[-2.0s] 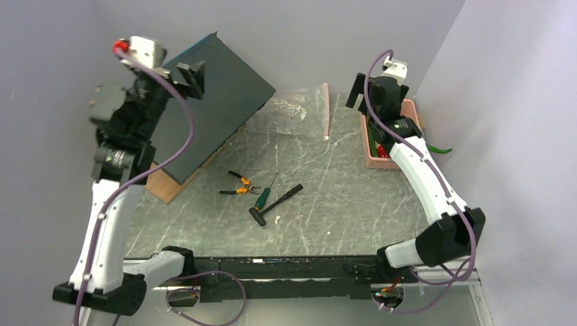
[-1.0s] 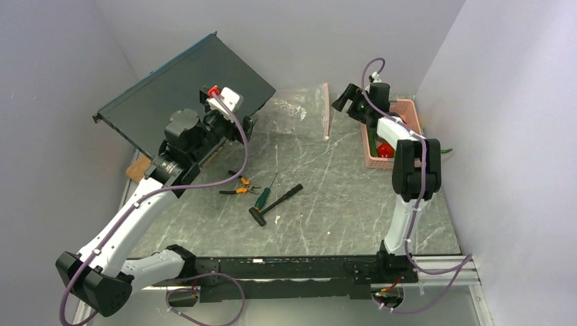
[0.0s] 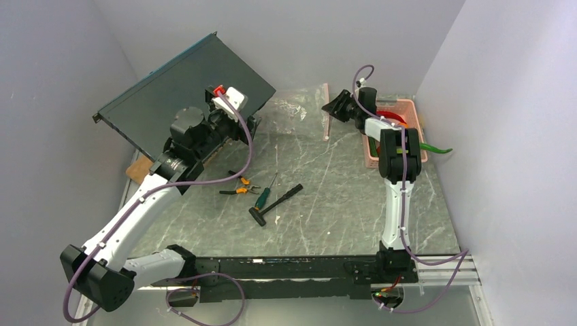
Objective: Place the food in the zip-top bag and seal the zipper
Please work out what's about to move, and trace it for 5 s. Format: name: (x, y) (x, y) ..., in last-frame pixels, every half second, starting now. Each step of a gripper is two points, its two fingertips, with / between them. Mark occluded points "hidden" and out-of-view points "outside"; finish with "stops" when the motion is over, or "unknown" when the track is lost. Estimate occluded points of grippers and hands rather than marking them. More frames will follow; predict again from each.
clear zip-top bag with pink zipper: (288, 112) (288, 117) (324, 128) (362, 139) (361, 151) (330, 146) (324, 138) (321, 135) (318, 133) (311, 135) (307, 139)
robot's left gripper: (235, 99)/(261, 118) (248, 105)/(271, 125) (251, 108)/(274, 128) (256, 113)/(279, 130) (272, 125)/(292, 138) (279, 124)/(298, 134) (275, 118)/(295, 128) (286, 105)/(304, 109) (292, 125)/(311, 129) (294, 128)/(305, 130) (294, 130)/(303, 133)
robot's right gripper: (323, 108)/(328, 112) (321, 116)/(321, 116) (328, 110)/(329, 110) (369, 129)/(370, 129) (351, 152)/(351, 152) (320, 148)/(321, 148) (319, 143)/(320, 143) (313, 143)/(313, 143) (311, 137)/(311, 137) (301, 141)/(302, 141) (299, 142)/(299, 142)

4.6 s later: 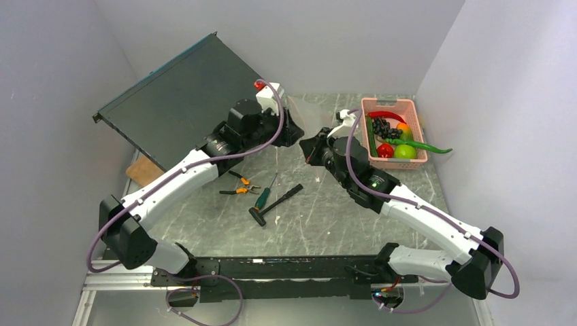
clear zip-top bag with pink zipper: (309, 136) (306, 140) (305, 146) (304, 152) (309, 148) (300, 147) (292, 148) (284, 155) (281, 161) stops
robot's left gripper: (293, 130)/(303, 132) (297, 132)/(302, 133) (297, 139)/(297, 139) (300, 147)/(300, 147) (300, 150)/(300, 150) (292, 153)/(308, 152) (292, 144)/(292, 144) (292, 138)/(292, 138) (291, 147)/(292, 148) (291, 152)/(296, 156) (296, 160)/(296, 160)
robot's right gripper: (301, 141)/(302, 141) (297, 145)/(297, 145) (297, 150)/(315, 148) (306, 162)/(323, 159) (306, 161)/(312, 160) (312, 155)/(313, 155) (310, 154)/(310, 154) (309, 151)/(309, 151) (308, 162)/(308, 162) stops

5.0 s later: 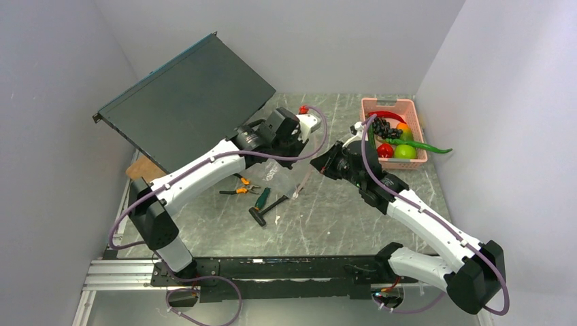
clear zip-top bag with pink zipper: (280, 164) (279, 156) (277, 154) (279, 156) (281, 158) (279, 152) stops
long green chili pepper: (417, 146) (417, 146) (417, 146) (417, 146) (417, 146) (417, 146) (417, 146) (417, 146) (416, 144) (414, 134) (376, 133)
robot's left gripper: (296, 160)/(296, 160) (287, 156)/(287, 156) (284, 157)/(284, 157) (286, 160)/(286, 160) (292, 162)/(292, 162) stops
robot's right gripper: (312, 161)/(313, 161) (317, 159)/(320, 159) (333, 141)/(352, 144) (367, 123)/(385, 134) (390, 134)/(404, 146) (416, 139)/(431, 159) (434, 138)/(445, 159) (428, 139)/(434, 156) (430, 141)/(432, 147) (433, 124)/(436, 127) (394, 119)/(398, 122)

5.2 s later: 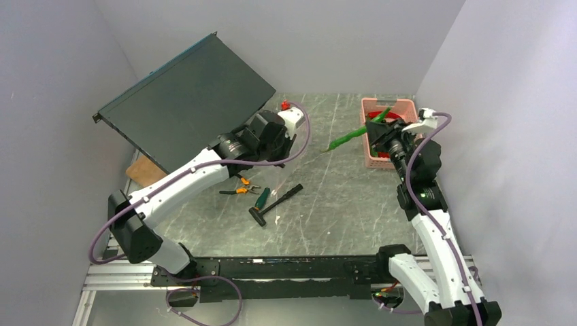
long green chili pepper: (358, 132) (333, 140) (327, 124) (304, 128) (292, 143) (287, 140) hidden hidden hidden hidden hidden
robot's right gripper: (368, 122)/(372, 123) (344, 126)/(347, 125) (333, 109)/(337, 107) (309, 110)/(314, 106) (288, 133)/(292, 128) (288, 125)/(293, 121) (285, 128)/(305, 114) (294, 141)/(317, 130) (359, 125)/(383, 137) (380, 126)/(397, 142) (382, 117)/(400, 130)

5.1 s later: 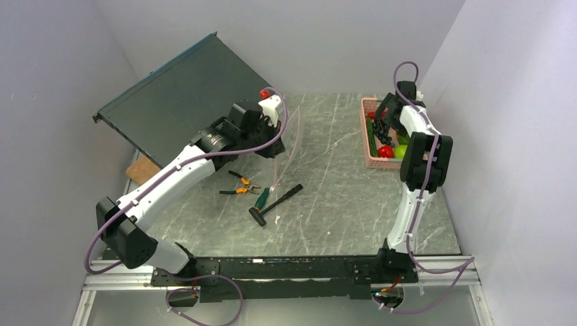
clear zip-top bag with pink zipper: (274, 147) (277, 149) (278, 150) (279, 151) (280, 151) (282, 152) (284, 152) (283, 153) (281, 153) (280, 157) (279, 159)
bunch of dark grapes: (382, 131) (382, 132) (388, 125) (362, 125) (332, 131) (317, 134) (303, 138) (300, 148) (299, 146) (288, 155) (282, 159)
robot's left gripper: (284, 149)/(284, 149) (286, 153)/(286, 153) (286, 153)/(286, 153) (287, 154)/(287, 154) (293, 156)/(293, 156) (296, 156)/(296, 156) (296, 155)/(296, 155) (293, 152)/(293, 152) stops
robot's right gripper: (379, 120)/(397, 133) (376, 131)/(386, 136) (385, 121)/(387, 122) (368, 118)/(371, 119) (327, 128)/(329, 127) (293, 132)/(294, 130) (297, 139)/(298, 137) (296, 151)/(298, 149) (291, 148)/(302, 142) (295, 140)/(312, 134) (331, 115)/(353, 118)

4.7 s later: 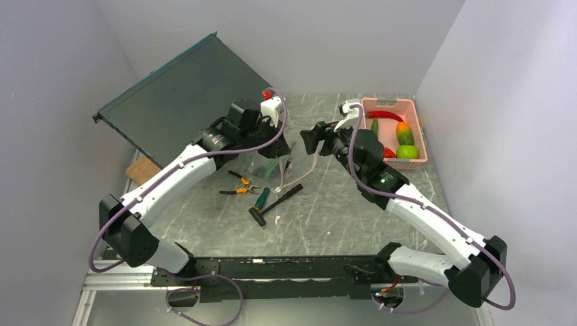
green cucumber: (374, 138) (374, 138) (374, 138) (374, 138) (375, 137) (379, 122) (343, 111) (310, 126) (294, 137) (295, 170) (293, 170)
robot's right gripper: (302, 131)/(322, 126) (364, 114)/(385, 123) (377, 125)/(393, 135) (370, 133)/(382, 139) (372, 137)/(377, 139) (388, 104)/(394, 106) (337, 109)/(342, 108) (302, 135)/(306, 128) (288, 136)/(292, 130) (284, 138)/(297, 122) (293, 141)/(307, 126)

